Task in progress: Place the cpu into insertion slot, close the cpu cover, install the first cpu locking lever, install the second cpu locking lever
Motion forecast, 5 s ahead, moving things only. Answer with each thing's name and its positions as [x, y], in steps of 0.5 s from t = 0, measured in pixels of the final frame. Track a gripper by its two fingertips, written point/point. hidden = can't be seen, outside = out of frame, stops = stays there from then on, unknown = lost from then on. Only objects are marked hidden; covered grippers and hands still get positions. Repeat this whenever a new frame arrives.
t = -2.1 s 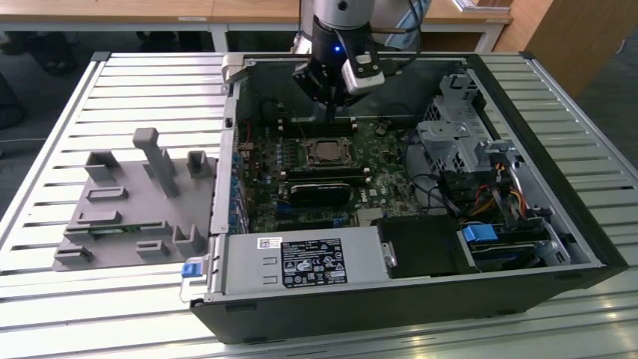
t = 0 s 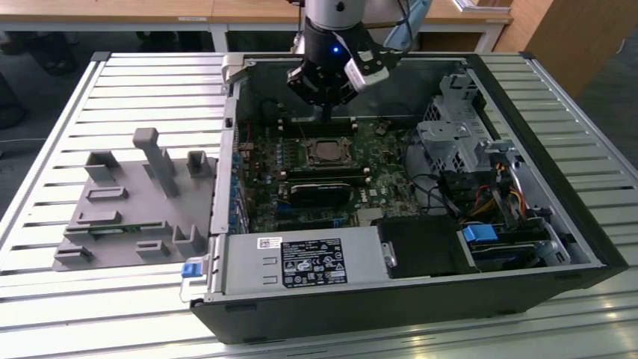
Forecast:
gripper: [324, 127]/[324, 127] [323, 128]/[322, 128] [317, 129]/[317, 129] [310, 129]/[309, 129] [305, 130]/[304, 130] [299, 130]/[299, 130] [295, 131]/[294, 131] [291, 131]/[290, 131] [290, 129]/[290, 129] stops

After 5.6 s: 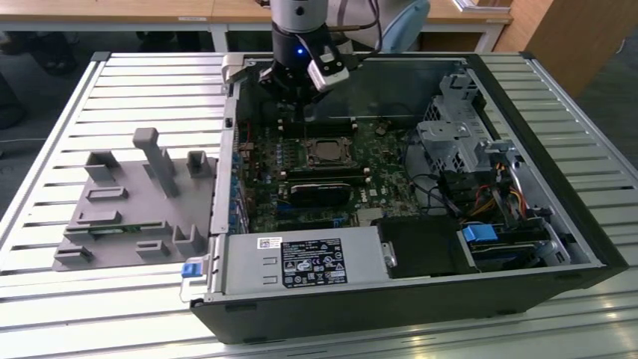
metal cpu locking lever: [304, 126] [313, 127] [323, 132] stops
gripper: [299, 125]/[299, 125] [311, 125]/[310, 125] [322, 124]/[322, 124] [323, 121]/[322, 121] [323, 123]/[322, 123] [323, 126]/[322, 126] [323, 128]/[323, 128] [323, 129]/[323, 129] [325, 131]/[324, 131] stops

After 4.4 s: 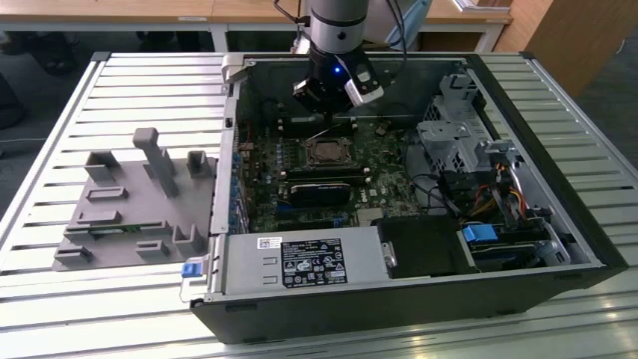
metal cpu locking lever: [346, 151] [345, 151] [345, 151] [344, 151] [343, 151] [339, 153] [332, 157] stops

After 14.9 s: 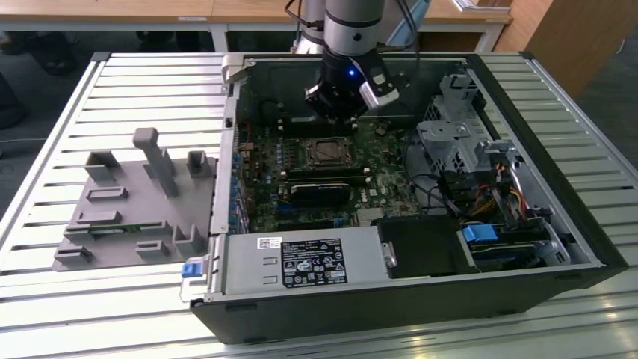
gripper: [337, 137]/[336, 137] [337, 138]/[337, 138] [338, 143]/[338, 143] [340, 148]/[339, 148] [340, 151]/[340, 151] [340, 152]/[340, 152] [341, 154]/[340, 154] [341, 158]/[341, 158] [341, 160]/[341, 160] [337, 160]/[337, 161] [334, 162]/[333, 162]

